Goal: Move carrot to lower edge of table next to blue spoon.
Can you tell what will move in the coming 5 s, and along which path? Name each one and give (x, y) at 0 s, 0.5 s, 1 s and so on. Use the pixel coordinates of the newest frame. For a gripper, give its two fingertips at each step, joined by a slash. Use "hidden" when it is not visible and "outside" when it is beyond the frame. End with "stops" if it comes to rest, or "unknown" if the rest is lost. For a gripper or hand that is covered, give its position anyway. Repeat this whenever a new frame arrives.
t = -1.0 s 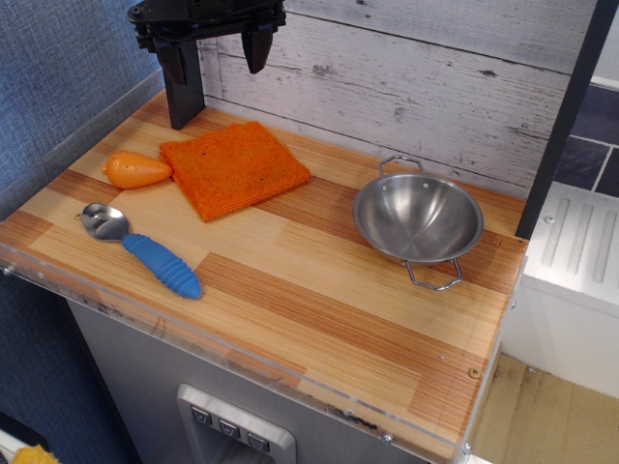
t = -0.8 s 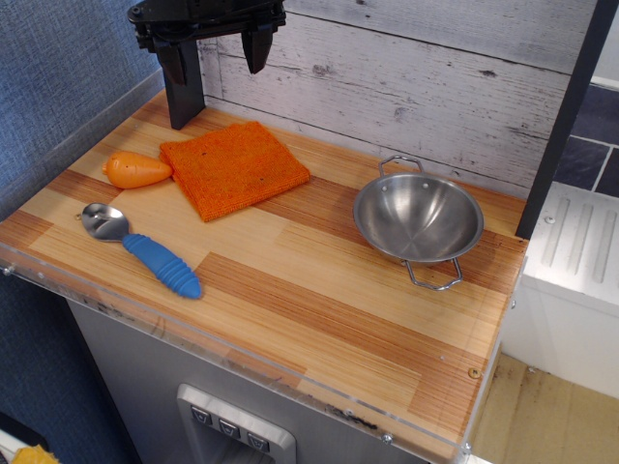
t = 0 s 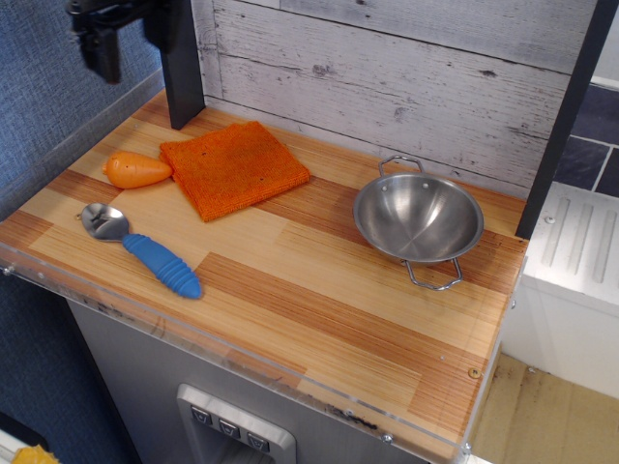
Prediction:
orange toy carrot: (136, 170) (136, 170) (136, 170) (136, 170) (136, 170) (136, 170) (133, 171) (137, 130) (186, 159) (211, 235) (222, 268)
black robot gripper: (112, 82)/(165, 52) (102, 141)/(126, 107) (104, 184)/(121, 143) (109, 182)/(125, 140) (115, 186)/(129, 145) (119, 194)/(132, 158) (117, 192)/(129, 160) (115, 153)/(131, 117) (156, 184)/(184, 141) (179, 259)/(220, 219) (190, 292)/(236, 251)

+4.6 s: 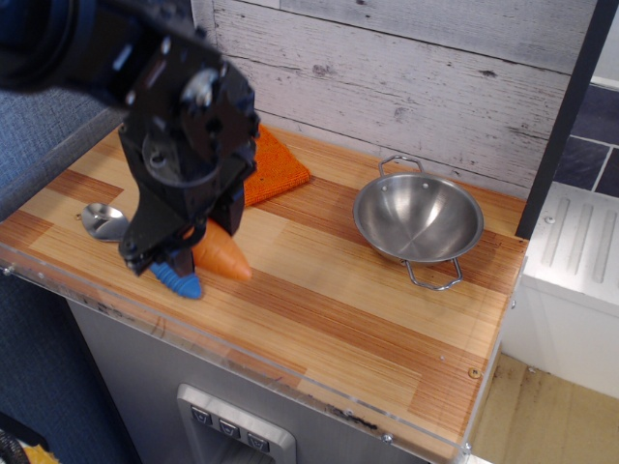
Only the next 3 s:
orange toy carrot: (217, 250) (223, 273) (230, 295) (232, 305) (232, 306) (232, 310) (231, 312)
black robot gripper: (184, 275)/(227, 235) (191, 296)/(238, 255) (198, 318)/(248, 275) (192, 307)/(247, 261) (177, 274)/(237, 223) (164, 224)/(227, 168) (157, 194)/(221, 134)

